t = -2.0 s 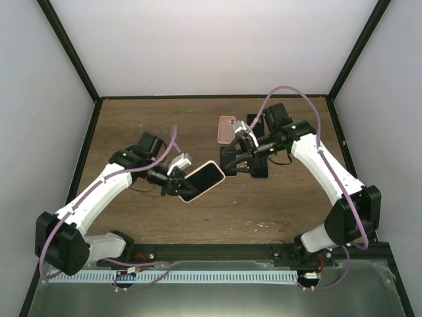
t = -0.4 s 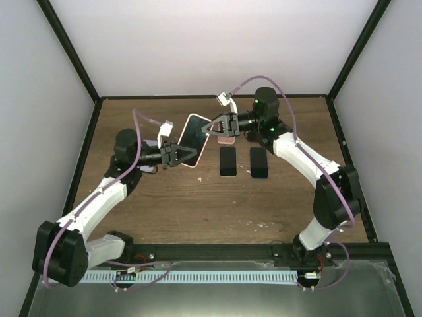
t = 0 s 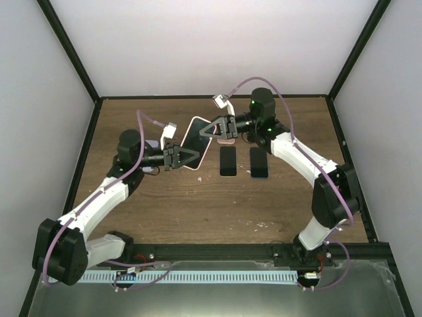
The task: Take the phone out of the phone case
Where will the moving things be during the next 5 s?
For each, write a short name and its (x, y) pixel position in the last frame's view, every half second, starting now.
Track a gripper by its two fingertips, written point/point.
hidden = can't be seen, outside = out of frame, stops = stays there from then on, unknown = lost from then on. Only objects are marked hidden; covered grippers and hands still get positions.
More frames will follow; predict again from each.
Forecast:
cream phone case: (197, 143) (198, 148) (208, 146) (210, 150) (211, 152) (211, 150) (212, 149) (213, 150) (215, 157) (213, 153) (212, 154)
black phone with magenta edge: (197, 143) (198, 148) (208, 146) (210, 150) (211, 152) (211, 150) (212, 149) (213, 150) (215, 157) (213, 153) (212, 154)
robot's left gripper: (200, 154)/(200, 154) (197, 154)/(198, 159) (187, 160)/(189, 168) (188, 165)/(188, 173) (191, 164)/(192, 172) (190, 162)/(191, 167) (190, 161)/(192, 166) (189, 159)/(191, 163) (186, 160)/(189, 165) (190, 169)/(191, 177) (190, 167)/(192, 174)
robot's right gripper: (200, 134)/(199, 133) (201, 137)/(201, 136) (214, 135)/(213, 134) (215, 139)/(215, 139) (216, 141)/(215, 140) (216, 141)/(215, 140) (216, 140)/(215, 139) (216, 139)/(216, 138) (220, 147)/(219, 145) (218, 141)/(217, 141) (216, 145)/(215, 144)

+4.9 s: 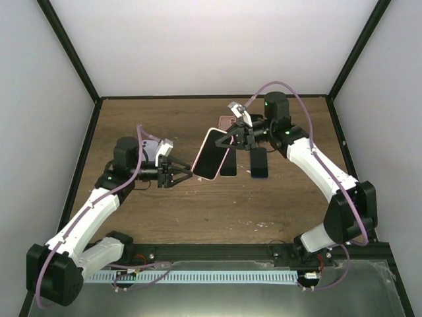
cream phone case: (212, 154) (212, 157) (212, 154) (211, 160) (208, 153) (197, 139) (186, 137) (184, 140) stops
black phone with magenta edge: (212, 154) (212, 157) (212, 155) (212, 160) (208, 154) (198, 138) (186, 135) (185, 138) (186, 138) (188, 140) (193, 136)
robot's left gripper: (191, 167)/(193, 174) (190, 169)/(191, 176) (195, 164)/(196, 168) (207, 169)/(207, 171) (208, 166)/(208, 167) (197, 147)/(197, 147) (187, 144)/(188, 143) (187, 146)/(187, 145) (188, 146)/(188, 144) (190, 148)/(190, 147) (188, 151)/(189, 151)
robot's right gripper: (216, 144)/(215, 143) (215, 147)/(214, 146) (214, 147)/(214, 146) (214, 152)/(213, 150) (211, 149)/(208, 146) (215, 129)/(220, 119) (192, 142)/(201, 125) (182, 151)/(188, 135) (187, 148)/(190, 137) (190, 143)/(191, 141) (194, 137)/(195, 135)

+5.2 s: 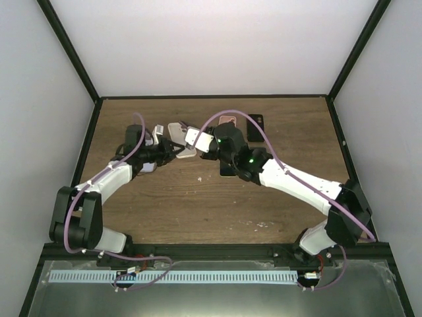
cream phone case: (182, 140) (193, 133) (203, 125) stops
black phone with magenta edge: (195, 133) (207, 126) (220, 119) (222, 117) (220, 117) (215, 114) (202, 111) (186, 119) (175, 120) (173, 126) (173, 131)
robot's left gripper: (184, 149)/(185, 148) (191, 134)/(192, 134) (201, 133)/(202, 132) (200, 132)/(202, 131) (191, 132)/(204, 128) (172, 125)/(189, 119) (153, 113)/(163, 105) (158, 126)/(163, 115) (161, 126)/(162, 118) (163, 126)/(164, 124) (167, 128)/(167, 128)
robot's right gripper: (197, 133)/(198, 131) (220, 116)/(222, 114) (226, 115)/(228, 113) (227, 116)/(228, 114) (224, 117)/(226, 115) (220, 114)/(221, 112) (201, 112)/(202, 110) (183, 134)/(183, 132) (175, 136)/(175, 135) (174, 142)/(174, 141) (174, 145)/(174, 143)

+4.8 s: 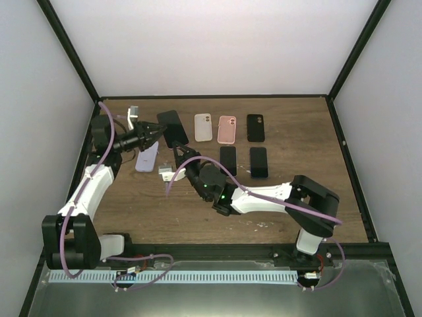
black phone with magenta edge: (173, 129) (174, 135) (177, 148) (190, 160) (200, 163) stops
robot's left gripper: (166, 128)/(166, 126) (168, 132)/(168, 132) (172, 144)/(172, 143) (186, 157)/(186, 157) (197, 159)/(197, 158) (196, 160)/(201, 157) (182, 155)/(198, 151) (144, 145)/(165, 143) (128, 161)/(150, 161) (137, 167)/(157, 168) (140, 157)/(157, 158)
robot's right gripper: (173, 144)/(173, 143) (176, 158)/(176, 143) (196, 179)/(198, 153) (212, 162)/(223, 137) (213, 163)/(225, 139) (213, 163)/(225, 139) (214, 158)/(226, 134) (214, 149)/(227, 125) stops

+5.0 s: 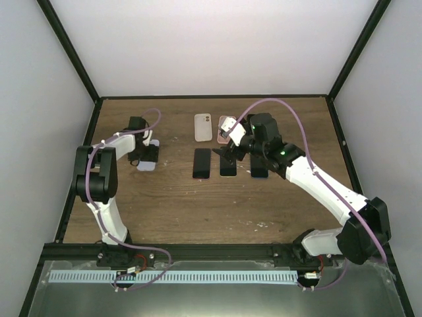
phone in lavender case: (148, 155) (155, 153) (169, 141) (187, 160) (196, 179) (199, 185) (198, 190) (198, 191) (198, 192) stops
robot's left gripper: (140, 157)/(157, 158) (147, 155)/(163, 155) (162, 144)/(175, 146) (184, 161)/(187, 170) (195, 179)/(193, 191) (198, 184)/(195, 196) (197, 188)/(193, 198) (180, 155)/(184, 172) (174, 177)/(177, 197) (175, 191)/(176, 206) (177, 189)/(179, 200)
robot's right gripper: (214, 149)/(228, 125) (210, 151)/(223, 127) (199, 145)/(209, 121) (213, 158)/(209, 124) (219, 171)/(209, 148) (214, 177)/(206, 164) (213, 178)/(212, 176) (214, 180)/(213, 178) (215, 179)/(215, 177) (212, 183)/(211, 181) (211, 188)/(210, 187)

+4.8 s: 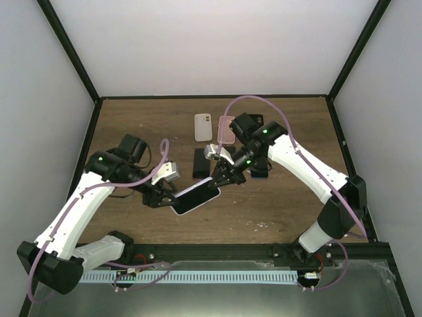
phone in lavender case: (195, 196) (196, 189) (197, 186) (198, 184) (199, 189) (200, 193) (199, 196) (197, 194) (195, 182) (181, 162) (178, 154)
robot's left gripper: (177, 192)/(178, 203) (173, 177)/(177, 186) (166, 165)/(170, 172) (169, 169)/(172, 178) (178, 186)/(180, 199) (177, 184)/(179, 197) (182, 190)/(183, 201) (186, 200)/(186, 202) (185, 190)/(185, 191) (171, 162)/(171, 162) (170, 167)/(170, 169)
robot's right gripper: (210, 186)/(210, 185) (213, 181)/(213, 180) (215, 177)/(215, 176) (216, 175)/(216, 174) (216, 178)/(216, 177) (214, 185)/(214, 183) (212, 187)/(211, 185) (211, 188)/(211, 186) (213, 172)/(209, 155) (217, 151)/(217, 135) (217, 150)/(214, 135)

